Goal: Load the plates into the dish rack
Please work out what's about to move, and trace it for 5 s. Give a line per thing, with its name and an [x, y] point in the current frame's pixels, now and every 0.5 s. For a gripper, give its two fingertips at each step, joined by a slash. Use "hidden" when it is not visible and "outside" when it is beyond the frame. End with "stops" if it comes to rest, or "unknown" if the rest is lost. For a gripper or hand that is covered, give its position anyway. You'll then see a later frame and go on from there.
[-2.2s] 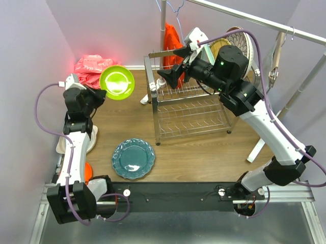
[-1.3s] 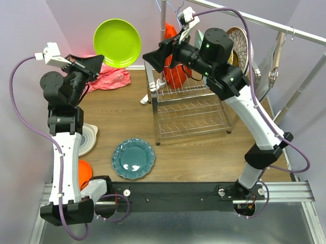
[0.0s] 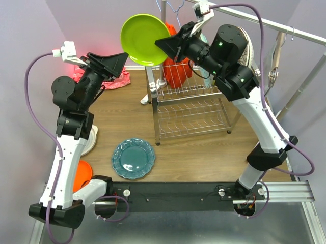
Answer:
lime green plate: [146, 40] [161, 34] [170, 33] [173, 35] [177, 40] hidden hidden hidden hidden hidden hidden
robot's left gripper: [120, 55]/[126, 52] [95, 62]/[108, 60] [78, 81]/[92, 76] [78, 88]/[93, 82] [81, 92]/[96, 86] [82, 96]/[97, 89] [84, 96]/[99, 90] stops
robot's right gripper: [158, 40]/[158, 40] [178, 30]/[178, 30] [183, 35]/[183, 35] [183, 35]/[183, 35] [192, 43]/[192, 43] [195, 55]/[195, 55] [201, 56]/[201, 56] [204, 59]/[204, 59] [203, 61]/[205, 61] [201, 61]/[206, 60] [192, 53]/[205, 50]

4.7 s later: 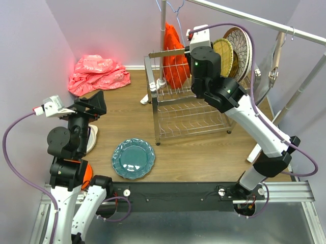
robot's left gripper: [86, 97]/[101, 91] [88, 96]/[103, 89] [89, 95]/[104, 89] [101, 105]/[116, 99] [120, 127]/[131, 121] [119, 127]/[130, 121] [97, 116]/[109, 106] [92, 119]/[104, 109] [92, 123]/[103, 113] [94, 125]/[105, 116] [95, 126]/[106, 116]
robot's right gripper: [198, 56]/[208, 54] [188, 54]/[201, 49] [173, 56]/[194, 43] [159, 62]/[178, 44] [145, 85]/[153, 60] [138, 121]/[132, 93] [129, 156]/[119, 133] [145, 170]/[134, 154] [155, 177]/[146, 164] [150, 174]/[145, 162] [147, 173]/[144, 164]

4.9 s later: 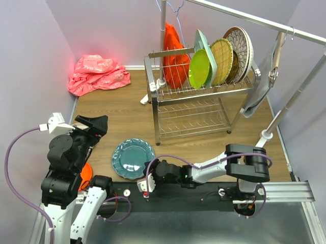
teal scalloped plate: [133, 159] [133, 159] [132, 157] [129, 153] [126, 145] [125, 138] [126, 134] [126, 128] [126, 126] [125, 124] [124, 121]
robot's left gripper: [95, 126]/[106, 116] [95, 127]/[106, 117] [97, 127]/[108, 118] [96, 125]/[107, 115] [94, 124]/[103, 114] [93, 124]/[101, 113] [94, 124]/[101, 111] [98, 115]/[106, 102] [91, 108]/[99, 95] [90, 111]/[99, 99] [90, 113]/[98, 100]
robot's right gripper: [148, 173]/[144, 164] [144, 171]/[143, 166] [143, 170]/[142, 168] [133, 164]/[133, 162] [128, 152]/[128, 151] [125, 145]/[125, 144] [126, 142]/[126, 141] [125, 136]/[125, 135] [125, 136]/[125, 135] [123, 135]/[124, 134] [122, 129]/[123, 128]

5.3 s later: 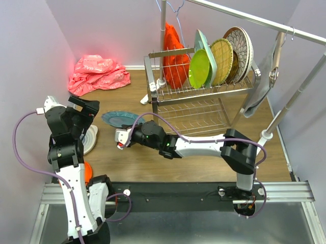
teal scalloped plate: [124, 119] [122, 119] [119, 117] [117, 115] [118, 116] [118, 114] [116, 108] [113, 103] [106, 87] [99, 57] [111, 47]
robot's left gripper: [89, 116]/[98, 102] [93, 121]/[101, 106] [101, 132]/[108, 117] [104, 123]/[107, 116] [106, 121]/[106, 121] [106, 120]/[106, 120] [105, 115]/[105, 115] [102, 109]/[102, 109] [94, 93]/[94, 93] [83, 63]/[83, 63] [85, 52]/[85, 52]
robot's right gripper: [121, 127]/[121, 126] [121, 126]/[121, 125] [118, 123]/[118, 122] [115, 124]/[115, 123] [114, 130]/[114, 129] [115, 130]/[115, 128] [113, 128]/[114, 122] [115, 131]/[118, 119] [109, 124]/[114, 108] [111, 95]/[119, 77] [133, 50]/[147, 36]

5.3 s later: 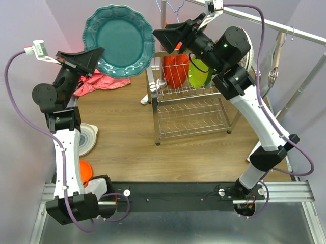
teal scalloped plate: [119, 42] [130, 43] [135, 43] [135, 41] [134, 41] [134, 41] [159, 30] [178, 30] [175, 41] [178, 43] [182, 46]
robot's left gripper: [100, 46]/[100, 46] [115, 47]/[115, 47] [116, 46]/[116, 46] [116, 45]/[116, 45] [115, 43]/[116, 43] [111, 41]/[115, 42] [93, 47]/[102, 46] [92, 64]/[102, 61] [92, 68]/[102, 65] [90, 71]/[100, 67] [89, 75]/[99, 71]
robot's right gripper: [153, 32]/[165, 26] [153, 44]/[158, 42] [154, 46]/[156, 46] [152, 45]/[155, 43] [153, 41]/[153, 41] [156, 40]/[156, 40] [179, 29]/[179, 29] [201, 30]/[201, 30] [185, 44]/[185, 44] [199, 43]/[199, 43] [201, 47]/[201, 47]

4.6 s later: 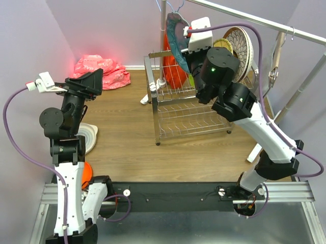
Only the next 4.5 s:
teal scalloped plate: [180, 43] [183, 48] [186, 52] [189, 56] [191, 58] [191, 60] [192, 61] stops
robot's left gripper: [90, 72]/[100, 68] [89, 75]/[99, 71] [88, 76]/[98, 72] [87, 76]/[98, 72] [87, 76]/[97, 72] [87, 76]/[97, 72] [87, 76]/[97, 72] [87, 77]/[97, 72] [87, 77]/[97, 73] [90, 86]/[101, 80]
robot's right gripper: [198, 45]/[198, 45] [201, 47]/[201, 47] [199, 52]/[199, 52] [203, 55]/[203, 55] [205, 57]/[205, 57] [202, 61]/[204, 61] [202, 58]/[210, 57] [198, 54]/[212, 52] [192, 46]/[210, 40] [179, 45]/[200, 28]

